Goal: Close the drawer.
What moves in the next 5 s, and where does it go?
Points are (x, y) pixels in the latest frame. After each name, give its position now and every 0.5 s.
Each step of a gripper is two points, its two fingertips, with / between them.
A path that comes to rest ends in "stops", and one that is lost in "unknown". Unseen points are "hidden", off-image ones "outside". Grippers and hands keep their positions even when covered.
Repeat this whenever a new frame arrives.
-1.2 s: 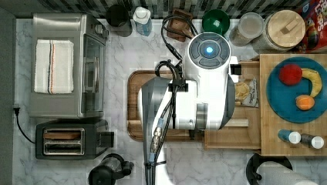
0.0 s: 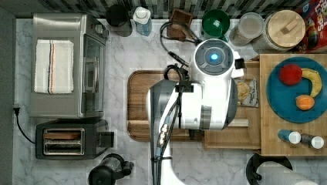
wooden drawer with black handle: (232, 105) (232, 105) (232, 105) (232, 105) (232, 105) (232, 105) (232, 105) (241, 105) (254, 105) (272, 105) (280, 105)
small bag of chips: (236, 92) (236, 92) (236, 92) (236, 92) (236, 92) (236, 92) (236, 92) (244, 93) (257, 93) hidden hidden
cream rectangular block: (234, 123) (234, 123) (234, 123) (234, 123) (234, 123) (234, 123) (234, 123) (242, 123) (255, 123) hidden hidden
gripper: (210, 86)/(193, 76) (199, 86)/(178, 84) (170, 85)/(164, 85) (172, 84)/(168, 84) (176, 96)/(172, 96) (178, 100)/(174, 100) (185, 93)/(181, 94) (197, 91)/(193, 92) (210, 99)/(206, 100) (227, 98)/(223, 99) (243, 98)/(239, 99)

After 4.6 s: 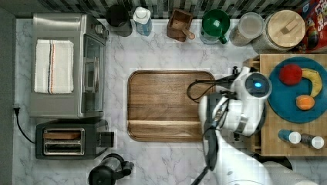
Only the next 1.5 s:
wooden drawer with black handle: (276, 105) (280, 105) (285, 105) (286, 105)
gripper: (232, 98)/(228, 99) (243, 98)/(239, 99) stops

